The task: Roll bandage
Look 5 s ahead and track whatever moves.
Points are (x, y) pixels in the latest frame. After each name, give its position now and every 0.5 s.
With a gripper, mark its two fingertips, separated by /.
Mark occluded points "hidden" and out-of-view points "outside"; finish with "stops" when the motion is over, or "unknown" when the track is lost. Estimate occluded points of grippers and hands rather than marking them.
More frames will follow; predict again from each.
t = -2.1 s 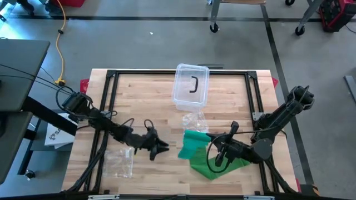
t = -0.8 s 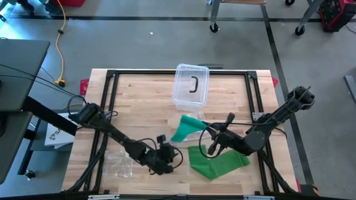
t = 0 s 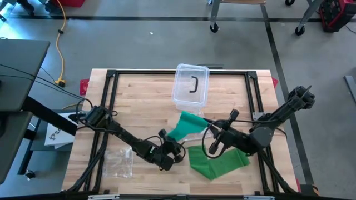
teal bandage: (187, 125) (185, 128) (184, 133) (185, 137) (184, 137) (185, 134) (191, 138) (191, 143) (189, 148) (187, 152) (186, 151)
robot's left gripper: (181, 135)/(184, 141) (179, 139)/(183, 146) (182, 150)/(182, 151) (183, 171)/(183, 171) (177, 148)/(177, 148) (176, 132)/(176, 132) (180, 136)/(179, 138) (175, 144)/(175, 152) (175, 146)/(176, 152) (173, 151)/(174, 157) (173, 158)/(173, 164)
robot's right gripper: (203, 120)/(203, 120) (202, 120)/(202, 120) (202, 121)/(202, 121) (203, 122)/(203, 122) (205, 128)/(205, 128) (205, 133)/(205, 133) (204, 134)/(204, 134) (199, 140)/(199, 140) (196, 148)/(196, 147) (192, 153)/(192, 153) (191, 153)/(191, 153)

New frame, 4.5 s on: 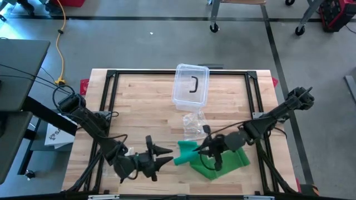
robot's left gripper: (173, 151)/(174, 157) (173, 158)/(173, 164) (174, 156)/(174, 163) stops
robot's right gripper: (192, 153)/(192, 153) (191, 153)/(191, 153) (190, 149)/(190, 149) (189, 145)/(189, 145) (189, 146)/(189, 146) (189, 146)/(189, 146) (189, 146)/(189, 146) (189, 146)/(189, 146) (188, 145)/(187, 141) (191, 147)/(189, 140) (196, 146)/(194, 137)

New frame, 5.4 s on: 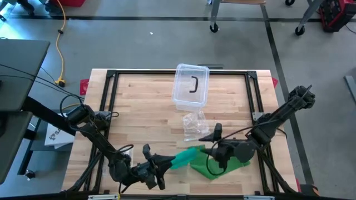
teal bandage: (184, 158) (185, 162) (186, 159) (184, 157) (182, 164) (180, 175) (177, 179) (176, 189) (179, 181) (180, 176) (181, 172)
robot's left gripper: (176, 159)/(177, 161) (176, 160)/(177, 162) (177, 156)/(178, 158) (175, 155)/(176, 157) (173, 165)/(174, 168) (170, 170)/(171, 173) (166, 180)/(166, 182) (167, 184)/(166, 186) (171, 176)/(170, 178) (172, 172)/(172, 175) (172, 169)/(172, 172)
robot's right gripper: (200, 150)/(198, 140) (199, 162)/(198, 152) (194, 161)/(194, 160) (191, 164)/(191, 164) (191, 161)/(191, 160) (201, 164)/(200, 153) (203, 174)/(202, 166) (201, 184)/(199, 176) (195, 178)/(192, 167) (192, 172)/(191, 162) (194, 169)/(194, 163)

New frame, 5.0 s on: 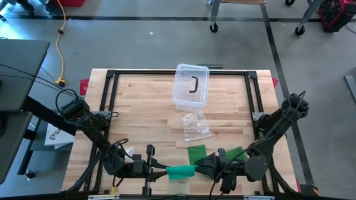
teal bandage: (181, 172) (181, 171) (183, 171) (184, 165) (186, 160) (190, 157) (192, 160) (192, 161) (192, 157) (191, 159) (190, 160)
robot's left gripper: (172, 169)/(172, 172) (175, 167)/(174, 169) (176, 166)/(176, 168) (170, 159)/(171, 169) (180, 161)/(180, 171) (187, 147)/(189, 156) (178, 159)/(180, 167) (190, 159)/(189, 170) (193, 150)/(193, 152) (183, 131)/(183, 131) (188, 142)/(188, 142)
robot's right gripper: (194, 169)/(194, 163) (190, 169)/(191, 165) (188, 166)/(188, 163) (190, 162)/(190, 161) (194, 156)/(194, 156) (196, 158)/(196, 158) (200, 153)/(200, 153) (199, 153)/(199, 153) (200, 155)/(200, 155) (203, 173)/(203, 173) (201, 166)/(201, 165)

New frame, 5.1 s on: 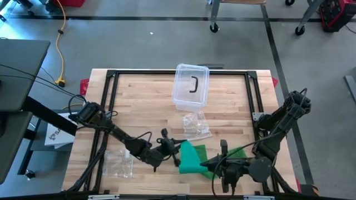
teal bandage: (190, 159) (188, 167) (186, 176) (186, 176) (196, 167) (204, 164) (205, 165) (205, 167) stops
robot's left gripper: (187, 140)/(187, 140) (189, 183)/(189, 183) outside outside (187, 185)/(187, 185) (193, 163)/(193, 163) (196, 157)/(196, 157) (192, 164)/(191, 171) (197, 162)/(195, 171) (197, 163)/(193, 173) (185, 155)/(187, 161)
robot's right gripper: (201, 167)/(201, 167) (201, 149)/(201, 148) (200, 151)/(200, 151) (200, 150)/(200, 150) (210, 150)/(210, 150) (217, 162)/(217, 162) (218, 169)/(218, 169) (217, 164)/(217, 164) (215, 161)/(215, 160) stops

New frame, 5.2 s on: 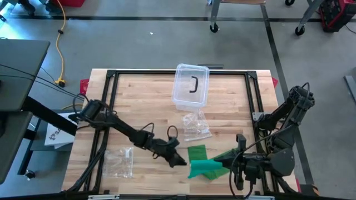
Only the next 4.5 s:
teal bandage: (205, 167) (205, 168) (207, 165) (209, 160) (211, 155) (211, 157) (209, 160) (209, 161) (208, 159) (206, 156)
robot's left gripper: (184, 162)/(186, 165) (186, 172)/(189, 174) (189, 172)/(192, 173) (191, 169)/(194, 169) (190, 161)/(193, 160) (191, 159)/(193, 157) (190, 159)/(192, 157) (191, 163)/(192, 161) (187, 167)/(189, 166) (189, 160)/(190, 156)
robot's right gripper: (214, 161)/(214, 161) (214, 162)/(214, 162) (215, 162)/(215, 162) (215, 149)/(215, 149) (224, 150)/(224, 149) (222, 152)/(222, 152) (222, 155)/(222, 155) (222, 157)/(222, 157) (221, 154)/(221, 154) (218, 150)/(218, 150)

